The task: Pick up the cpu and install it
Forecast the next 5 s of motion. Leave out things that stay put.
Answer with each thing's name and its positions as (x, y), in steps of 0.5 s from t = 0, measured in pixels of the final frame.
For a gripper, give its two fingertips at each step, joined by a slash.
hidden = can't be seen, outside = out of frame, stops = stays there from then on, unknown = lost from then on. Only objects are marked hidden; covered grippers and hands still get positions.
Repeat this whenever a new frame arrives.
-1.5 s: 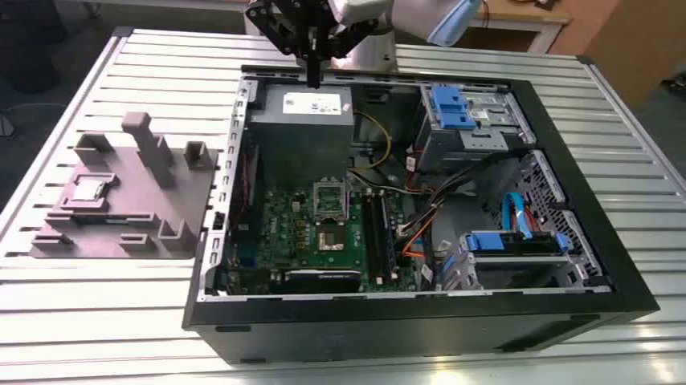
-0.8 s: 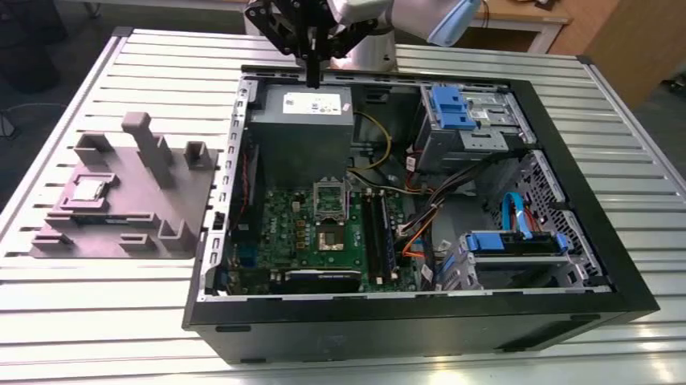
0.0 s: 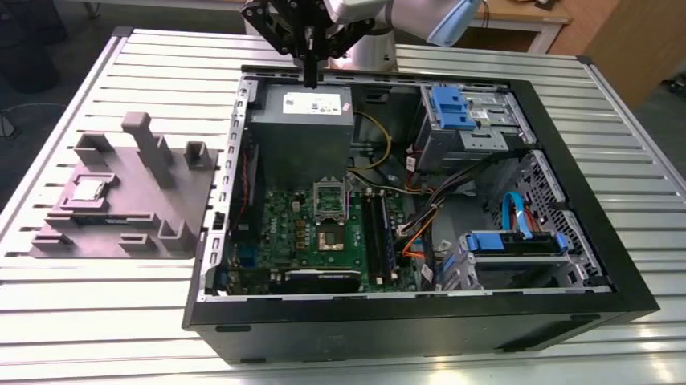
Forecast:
gripper: (313, 88)/(313, 88) (312, 88)/(312, 88) (311, 88)/(311, 88) (310, 88)/(310, 88) (308, 88)/(308, 88) (307, 88)/(307, 88) (305, 89)/(305, 89) (302, 89)/(302, 89) stops

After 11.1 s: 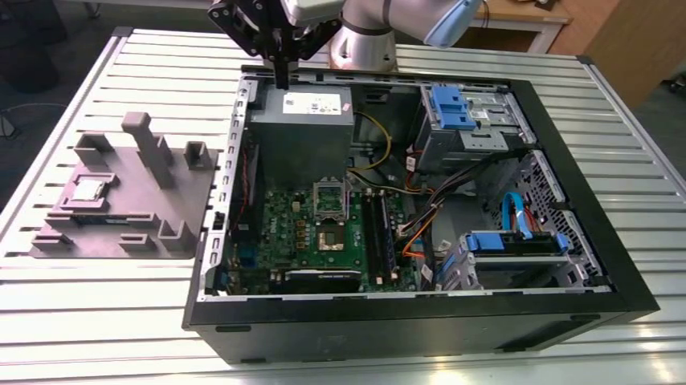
gripper: (286, 90)/(285, 90) (284, 90)/(284, 90) (283, 90)/(283, 90) (282, 90)/(282, 90) (280, 91)/(280, 91) (280, 91)/(280, 91) (279, 92)/(279, 92) (278, 92)/(278, 92) (274, 93)/(274, 93) stops

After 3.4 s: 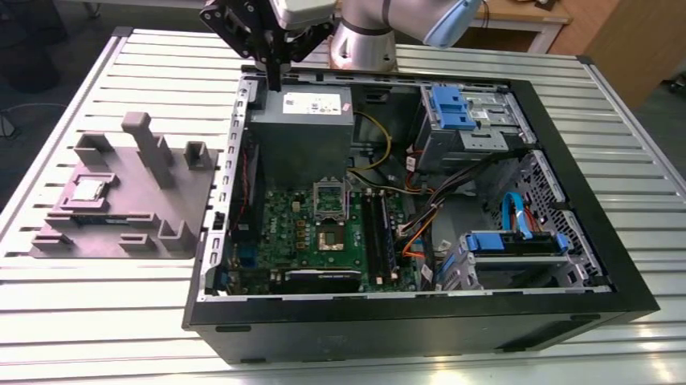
gripper: (278, 92)/(278, 92) (277, 92)/(276, 92) (273, 93)/(273, 93) (272, 93)/(272, 93) (270, 93)/(270, 93) (269, 93)/(269, 93) (268, 93)/(268, 93) stops

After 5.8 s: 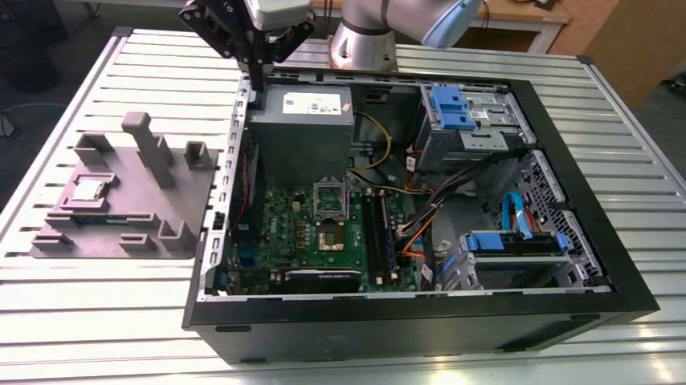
gripper: (262, 93)/(262, 93) (261, 93)/(261, 93) (260, 93)/(259, 93) (258, 93)/(258, 93) (257, 93)/(257, 93) (256, 93)/(255, 93) (254, 93)/(254, 93) (252, 93)/(252, 93) (250, 93)/(250, 93) stops

